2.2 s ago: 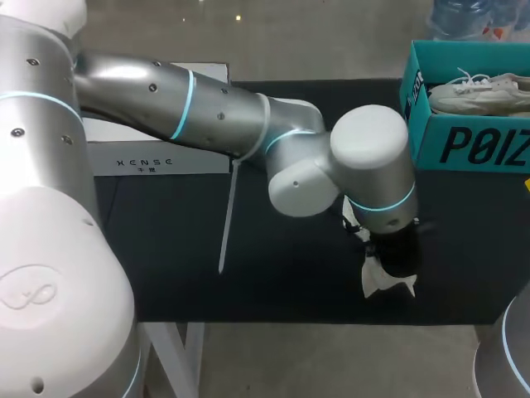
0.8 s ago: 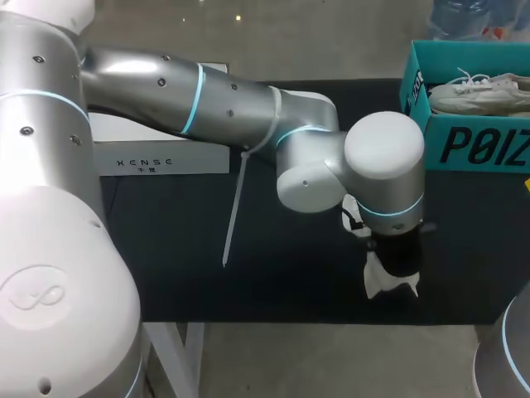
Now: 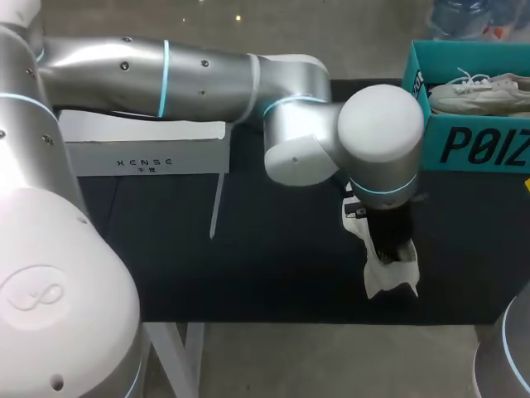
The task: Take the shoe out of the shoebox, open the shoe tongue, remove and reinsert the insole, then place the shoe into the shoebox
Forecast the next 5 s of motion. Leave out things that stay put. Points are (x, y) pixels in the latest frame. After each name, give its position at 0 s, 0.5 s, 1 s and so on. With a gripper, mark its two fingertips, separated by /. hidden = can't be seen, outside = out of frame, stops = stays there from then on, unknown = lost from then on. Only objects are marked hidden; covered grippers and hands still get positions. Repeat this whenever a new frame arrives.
robot's left gripper: (387, 221)/(387, 221) (395, 225)/(379, 227) (414, 226)/(371, 232) (432, 202)/(386, 212) (412, 174)/(379, 182) (385, 187)/(384, 187) (385, 218)/(385, 218) (378, 201)/(377, 201) (386, 196)/(385, 196) (355, 209)/(349, 213) (363, 198)/(329, 224)

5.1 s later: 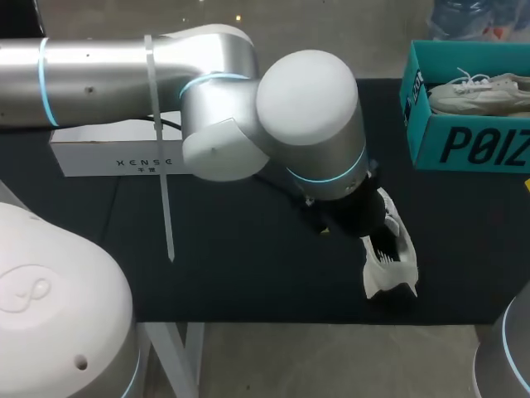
robot's left gripper: (365, 196)/(327, 226) (365, 196)/(327, 226) (341, 202)/(312, 238) (312, 221)/(299, 261) (327, 227)/(320, 267) (337, 237)/(338, 276) (373, 251)/(380, 291) (394, 263)/(405, 303) (391, 261)/(403, 300) (397, 259)/(408, 297) (401, 268)/(407, 290)

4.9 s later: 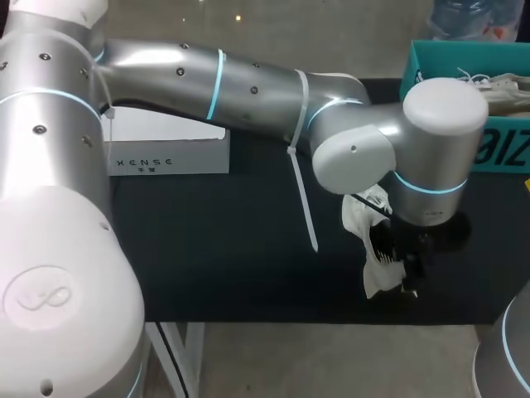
white sneaker with black logo: (382, 239) (396, 230) (371, 210) (345, 189) (307, 163) (255, 135) (225, 123) (224, 118) (204, 104) (166, 101) (167, 102)
robot's left gripper: (400, 263)/(407, 290) (402, 280)/(403, 285) (381, 265)/(383, 270) (333, 242)/(334, 247) (290, 207)/(289, 211) (221, 177)/(218, 180) (190, 165)/(188, 169) (189, 163)/(187, 167) (143, 128)/(139, 131) (97, 119)/(92, 121) (98, 118)/(93, 120)

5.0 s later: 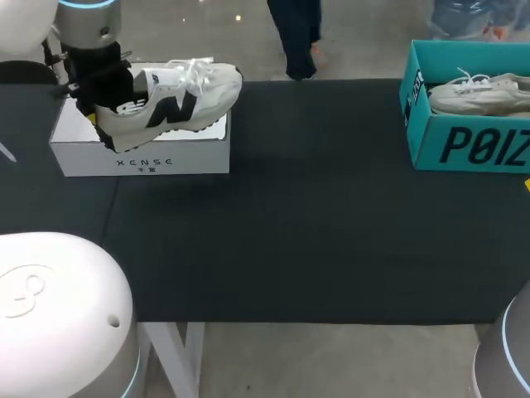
white sneaker with black logo: (167, 102) (153, 100) (138, 95) (134, 100) (140, 101) (147, 111) (152, 122) (152, 125) stops
robot's left gripper: (98, 118)/(93, 120) (84, 104)/(79, 106) (63, 90)/(58, 91) (61, 91)/(56, 92) (72, 91)/(67, 92) (82, 102)/(77, 102) (88, 118)/(83, 118) (90, 130)/(85, 130) (90, 131)/(86, 131) (100, 121)/(76, 124) (106, 99)/(66, 106)

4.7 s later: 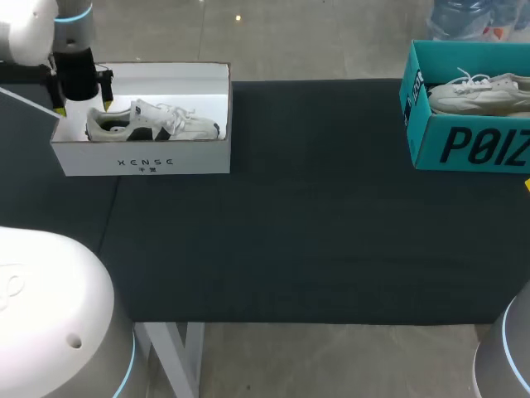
robot's left gripper: (102, 109)/(67, 115) (108, 96)/(68, 103) (105, 98)/(63, 105) stops
robot's right gripper: (528, 190)/outside (528, 190)/outside (528, 190)/outside (528, 190)/outside outside (527, 120)/outside (524, 91)/outside (522, 86)/outside outside outside outside

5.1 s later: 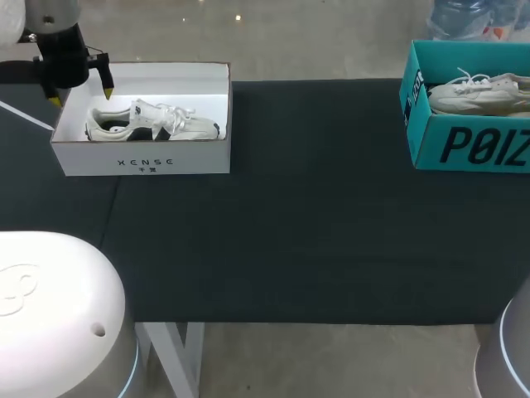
plain white sneaker: (492, 99) (492, 99) (492, 99) (492, 99) (492, 99) (493, 98) (496, 94) (503, 79) (513, 48) (505, 47) (470, 86)

